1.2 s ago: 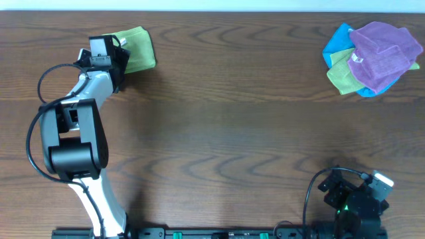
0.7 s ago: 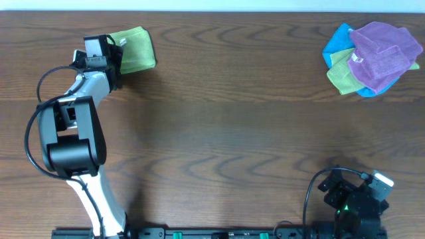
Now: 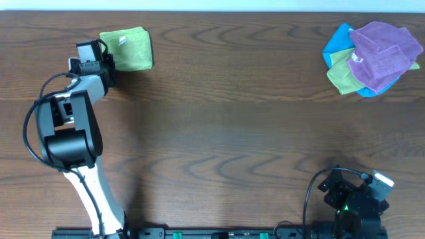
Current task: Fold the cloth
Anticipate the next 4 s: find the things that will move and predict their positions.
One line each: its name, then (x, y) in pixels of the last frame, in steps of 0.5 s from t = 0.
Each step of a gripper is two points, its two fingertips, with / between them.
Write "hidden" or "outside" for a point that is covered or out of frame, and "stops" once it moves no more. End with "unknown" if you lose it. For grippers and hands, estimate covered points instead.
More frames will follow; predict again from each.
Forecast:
robot's left gripper: (107, 64)/(107, 64) (97, 65)/(95, 46) (104, 71)/(104, 45) (89, 115)/(113, 92) (106, 158)/(140, 149) (115, 157)/(145, 148) (116, 169)/(144, 160) (103, 159)/(131, 147) (102, 158)/(130, 146)

